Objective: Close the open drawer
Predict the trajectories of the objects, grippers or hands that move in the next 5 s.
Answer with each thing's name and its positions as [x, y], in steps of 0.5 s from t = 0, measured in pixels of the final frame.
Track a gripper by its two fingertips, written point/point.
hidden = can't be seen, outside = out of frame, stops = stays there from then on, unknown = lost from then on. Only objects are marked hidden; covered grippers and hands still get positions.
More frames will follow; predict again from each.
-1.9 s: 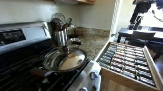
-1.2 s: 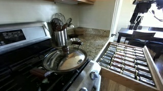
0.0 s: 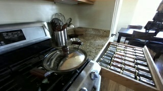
wooden spice drawer: [127, 63] [127, 63] [127, 63] [127, 63] [127, 63] [127, 63] [127, 63] [127, 63] [127, 63] [122, 62] [113, 59]
black robot gripper: [146, 34]/[155, 36] [146, 37]/[152, 40] [145, 41]/[150, 44] [146, 44]/[149, 47] [146, 46]/[150, 49] [148, 49]/[153, 53] [148, 50]/[153, 57] [147, 51]/[153, 60] [147, 51]/[153, 60] [143, 49]/[147, 57] [134, 46]/[137, 52]

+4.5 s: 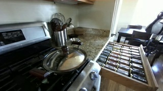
wooden spice drawer: [122, 61] [113, 59] [104, 57] [97, 55] [97, 55] [97, 55] [97, 55] [97, 55] [95, 55] [93, 54] [92, 53]
black robot gripper: [143, 49]/[147, 56] [133, 46]/[136, 52] [124, 42]/[126, 48] [120, 40]/[122, 45] [124, 41]/[126, 45] [122, 42]/[124, 46] [118, 44]/[119, 47] [117, 45]/[117, 49] [114, 44]/[114, 48] [112, 44]/[112, 48] [111, 43]/[110, 47]

